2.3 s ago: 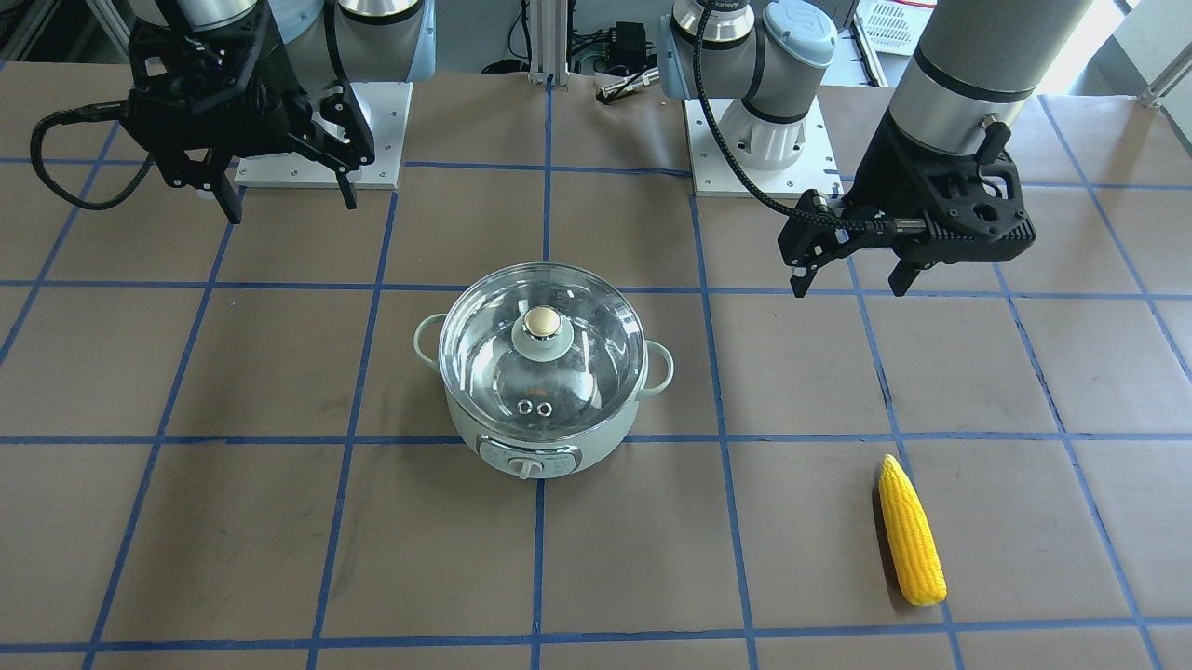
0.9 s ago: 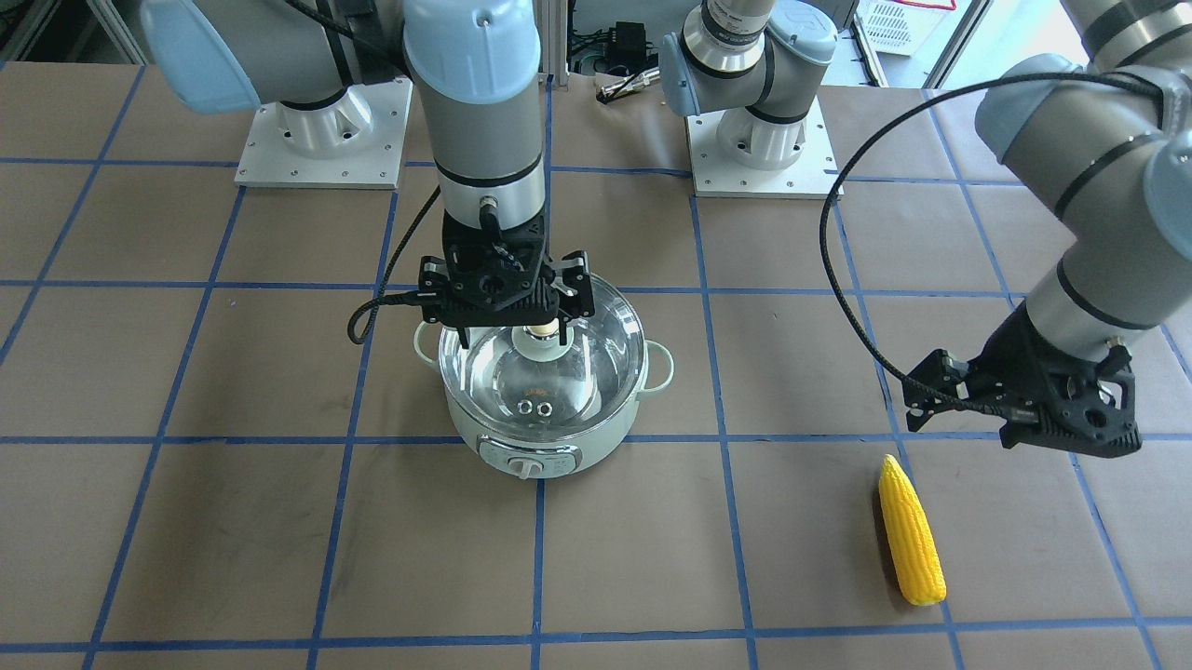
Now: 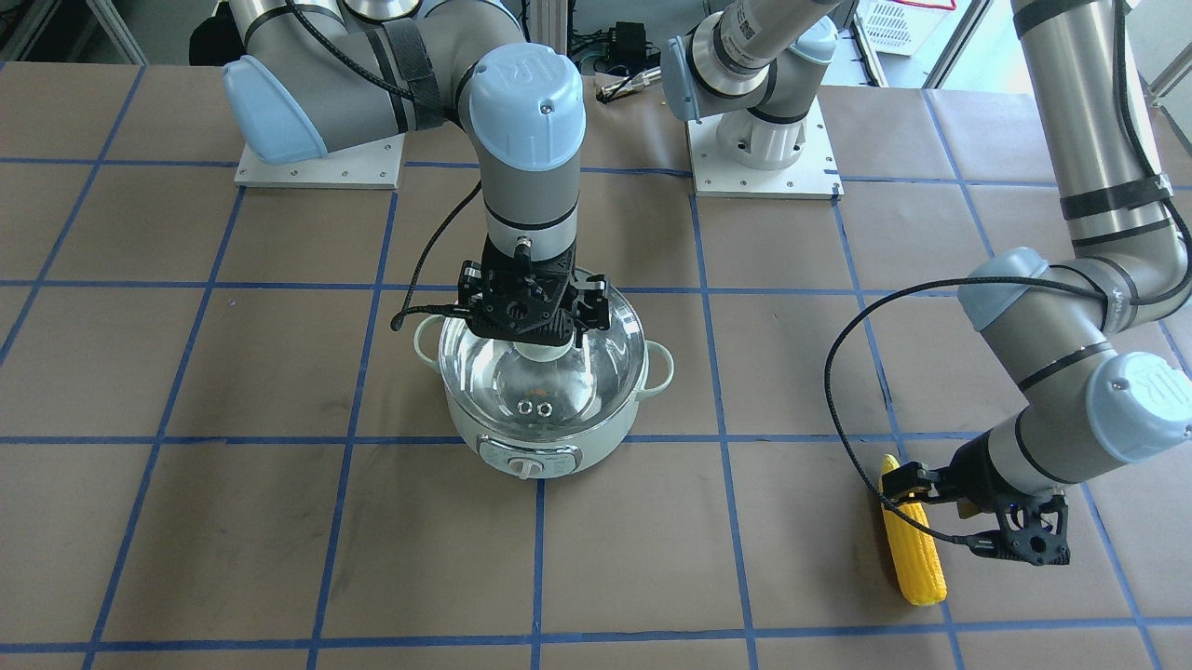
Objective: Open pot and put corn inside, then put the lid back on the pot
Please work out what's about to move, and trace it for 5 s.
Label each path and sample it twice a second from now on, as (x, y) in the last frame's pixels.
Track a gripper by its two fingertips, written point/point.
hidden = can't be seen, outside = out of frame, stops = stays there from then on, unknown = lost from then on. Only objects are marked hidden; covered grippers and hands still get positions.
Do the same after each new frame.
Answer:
glass pot lid with knob: (542, 346) (542, 346) (542, 346) (541, 346) (490, 348) (340, 354) (190, 359) (130, 361) stops
yellow corn cob: (911, 530) (911, 530) (911, 530) (924, 516) (903, 490) (809, 445) (714, 401) (611, 361) (556, 349) (539, 354) (538, 363)
robot's left gripper: (959, 510)/(890, 502) (945, 511)/(880, 509) (935, 520)/(873, 518) (919, 523)/(889, 522) (939, 480)/(907, 481) (895, 429)/(867, 430) (740, 382)/(711, 382) (612, 342)/(584, 340) (565, 336)/(538, 334) (557, 336)/(531, 334) (555, 345)/(529, 343)
robot's right gripper: (571, 347)/(492, 337) (570, 345)/(494, 333) (568, 346)/(496, 336) (557, 348)/(517, 343) (549, 344)/(508, 341) (435, 344)/(386, 344) (175, 344)/(119, 344) (122, 340)/(67, 341) stops

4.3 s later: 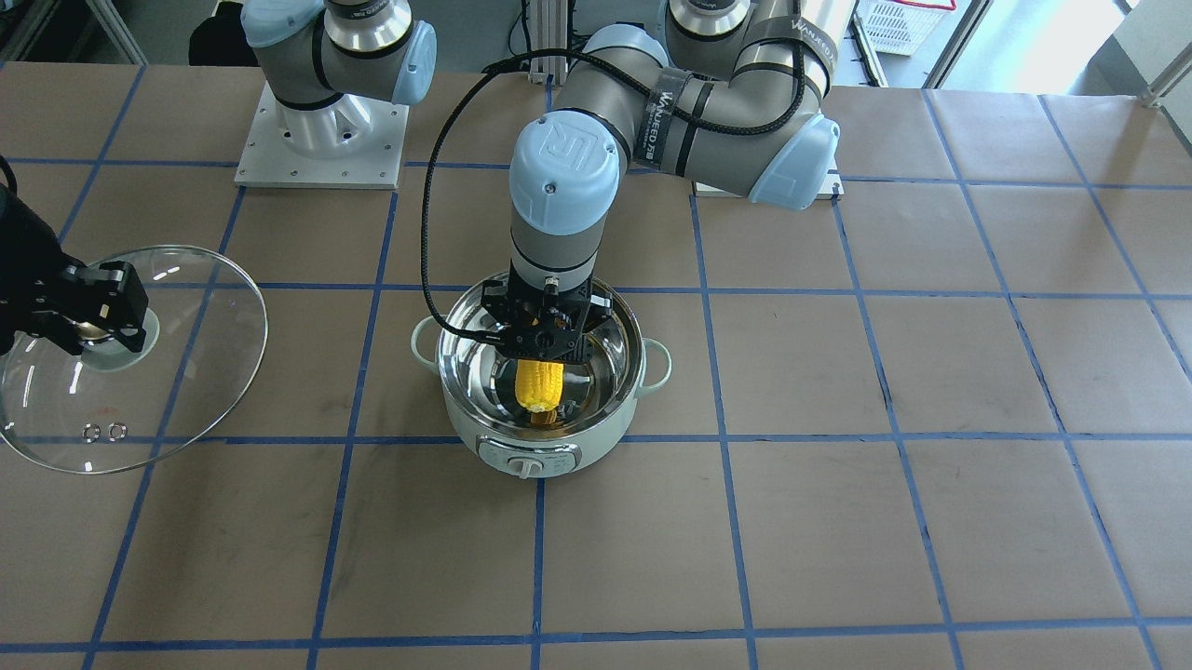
glass pot lid with knob: (128, 359) (131, 358) (134, 357) (172, 353) (289, 348) (422, 343) (537, 340) (543, 347) stops
yellow corn cob: (540, 350) (538, 359) (537, 369) stops
robot's left gripper: (556, 336)/(531, 333) (555, 343)/(530, 341) (572, 341)/(513, 336) (603, 323)/(526, 318) (773, 358)/(688, 361) (912, 362)/(822, 368) (931, 293)/(835, 298) (913, 279)/(819, 282) stops
robot's right gripper: (125, 338)/(70, 340) (128, 338)/(73, 339) (131, 337)/(76, 338) (160, 332)/(104, 333) (303, 328)/(250, 325) (485, 328)/(438, 326) (555, 330)/(514, 326) (563, 343)/(522, 339) (560, 348)/(519, 344) stops

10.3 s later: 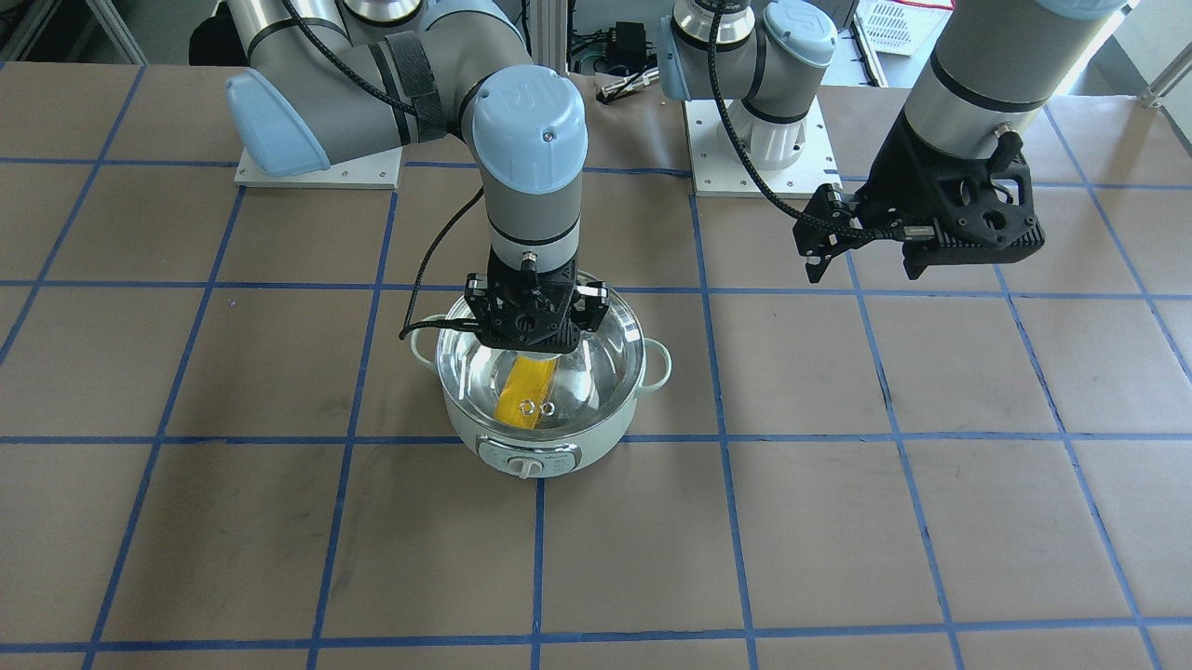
robot's right gripper: (563, 346)/(507, 340) (556, 344)/(515, 340) (559, 337)/(517, 333) (565, 337)/(512, 332) (565, 338)/(507, 333) (556, 338)/(515, 334) (550, 340)/(509, 335) (557, 339)/(502, 335) (518, 338)/(432, 336) (385, 277)/(280, 278) (352, 241)/(241, 245)

